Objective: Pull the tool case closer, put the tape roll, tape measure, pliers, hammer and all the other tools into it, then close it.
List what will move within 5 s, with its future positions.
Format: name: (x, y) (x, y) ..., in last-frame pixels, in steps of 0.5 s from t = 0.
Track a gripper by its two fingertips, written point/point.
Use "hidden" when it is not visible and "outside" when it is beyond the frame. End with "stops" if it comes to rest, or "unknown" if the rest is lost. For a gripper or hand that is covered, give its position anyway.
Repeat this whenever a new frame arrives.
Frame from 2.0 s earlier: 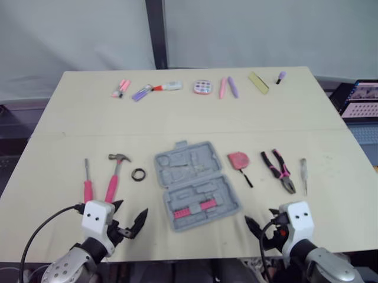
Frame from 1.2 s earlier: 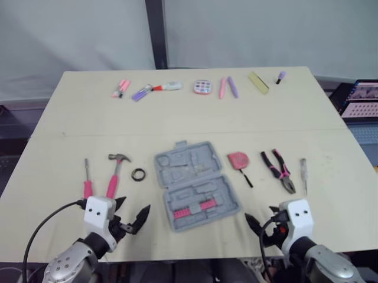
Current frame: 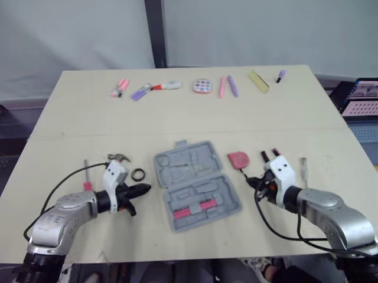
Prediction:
grey tool case: (196, 185) (196, 185) (196, 185) (197, 184) (198, 188) (199, 199) (201, 211) (202, 222) (202, 224) stops
left gripper: (150, 185)/(151, 187) (155, 188)/(157, 190) (161, 190)/(162, 192) (167, 188)/(168, 190) (168, 189)/(169, 191) (168, 198)/(170, 199) (168, 208)/(170, 210) (168, 217)/(170, 218) (168, 219)/(170, 221) (166, 221)/(168, 223) (159, 216)/(161, 218)
right gripper: (246, 179)/(247, 178) (236, 176)/(238, 175) (226, 173)/(228, 172) (224, 172)/(226, 171) (223, 177)/(225, 176) (226, 189)/(228, 188) (230, 203)/(232, 201) (234, 214)/(236, 213) (234, 216)/(235, 214) (237, 217)/(239, 215) (246, 216)/(247, 215)

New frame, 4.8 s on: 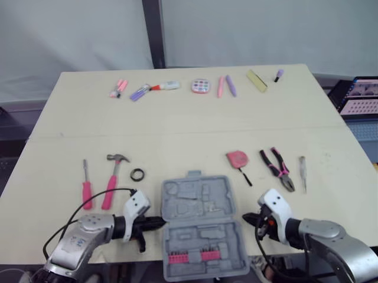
left gripper: (164, 220)/(166, 222) (151, 210)/(152, 212) (140, 205)/(145, 211) (130, 204)/(142, 215) (129, 203)/(144, 220) (130, 200)/(147, 220) (127, 187)/(144, 207) (128, 171)/(137, 195) (135, 168)/(136, 196) (140, 170)/(137, 196) (142, 169)/(139, 195)
right gripper: (242, 217)/(244, 215) (251, 215)/(253, 214) (258, 220)/(263, 216) (265, 229)/(274, 221) (264, 234)/(278, 220) (262, 230)/(281, 211) (254, 219)/(273, 196) (246, 221)/(263, 196) (245, 221)/(260, 195) (246, 222)/(261, 196) (247, 222)/(263, 197)

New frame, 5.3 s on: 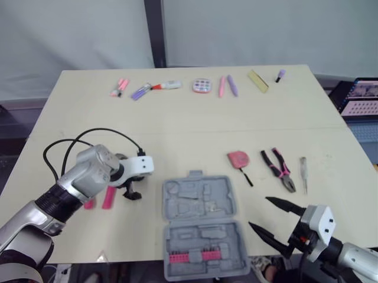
black tape roll: (138, 175) (138, 175) (137, 175) (146, 178) (158, 182) (169, 186) (171, 185) (173, 185) (173, 186) stops
left gripper: (144, 169)/(141, 196) (139, 173)/(138, 181) (139, 173)/(138, 181) (148, 178)/(147, 185) (160, 183)/(159, 189) (172, 188)/(171, 193) (174, 187)/(173, 192) (176, 186)/(175, 191) (176, 183)/(175, 193) (177, 180)/(176, 194) (175, 183)/(176, 190)
right gripper: (248, 221)/(265, 197) (249, 222)/(266, 198) (248, 221)/(265, 196) (246, 224)/(263, 198) (244, 227)/(260, 202) (242, 231)/(258, 205) stops

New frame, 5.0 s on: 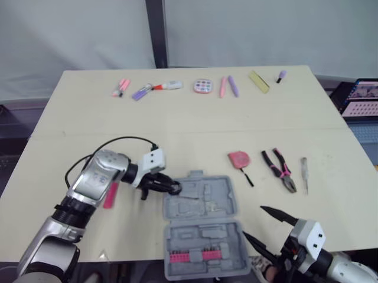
left gripper: (175, 183)/(176, 190) (178, 177)/(179, 184) (179, 183)/(180, 189) (178, 185)/(179, 190) (162, 186)/(167, 198) (144, 187)/(154, 208) (123, 216)/(136, 241) (131, 211)/(142, 239) (145, 198)/(155, 226) (148, 192)/(159, 220) (150, 188)/(163, 216)
right gripper: (242, 231)/(260, 206) (242, 231)/(260, 206) (242, 231)/(260, 206) (242, 231)/(260, 206) (242, 230)/(259, 206) (243, 229)/(258, 205) (244, 228)/(260, 205) (250, 217)/(269, 198) (249, 186)/(270, 175) (237, 181)/(255, 171) (230, 176)/(242, 168)

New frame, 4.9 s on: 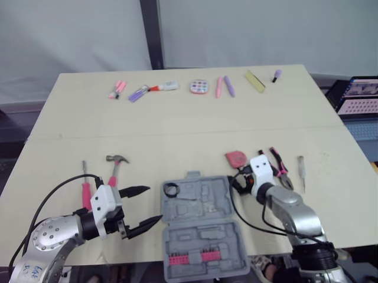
pink tape measure: (237, 160) (239, 162) (243, 171) (250, 191) (253, 204) (253, 209) (253, 213) (253, 216) stops
left gripper: (151, 187)/(163, 215) (149, 189)/(162, 217) (149, 192)/(161, 220) (151, 196)/(162, 225) (154, 202)/(162, 233) (156, 205)/(162, 238) (156, 205)/(163, 239) (157, 206)/(163, 240) (159, 206)/(165, 240) (161, 206)/(167, 240) (164, 203)/(168, 239)
right gripper: (228, 176)/(242, 168) (236, 174)/(243, 170) (247, 182)/(250, 180) (252, 204)/(255, 202) (252, 218)/(255, 216) (252, 224)/(255, 222) (251, 228)/(254, 226) (250, 232)/(253, 231) (251, 237)/(264, 232) (255, 239)/(275, 229) (268, 231)/(280, 208)

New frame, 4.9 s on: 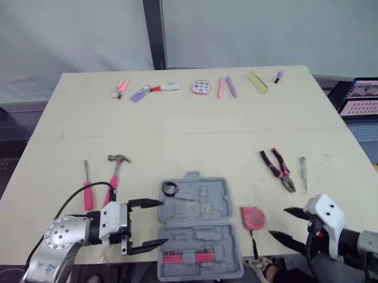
pink tape measure: (254, 219) (254, 219) (254, 219) (254, 219) (254, 218) (250, 197) (239, 186) (223, 190) (217, 188) (216, 187) (214, 187)
left gripper: (165, 203)/(169, 239) (162, 202)/(166, 239) (161, 203)/(165, 240) (161, 204)/(166, 241) (161, 204)/(166, 241) (153, 198)/(159, 232) (148, 194)/(155, 226) (148, 193)/(155, 225) (148, 196)/(155, 228) stops
right gripper: (268, 231)/(283, 209) (268, 234)/(265, 204) (258, 233)/(253, 205) (254, 233)/(252, 205) (253, 229)/(252, 208) (249, 208)/(248, 187) (238, 198)/(238, 177) (224, 200)/(223, 180) (219, 198)/(217, 178) (217, 198)/(216, 177) (216, 198)/(214, 176)

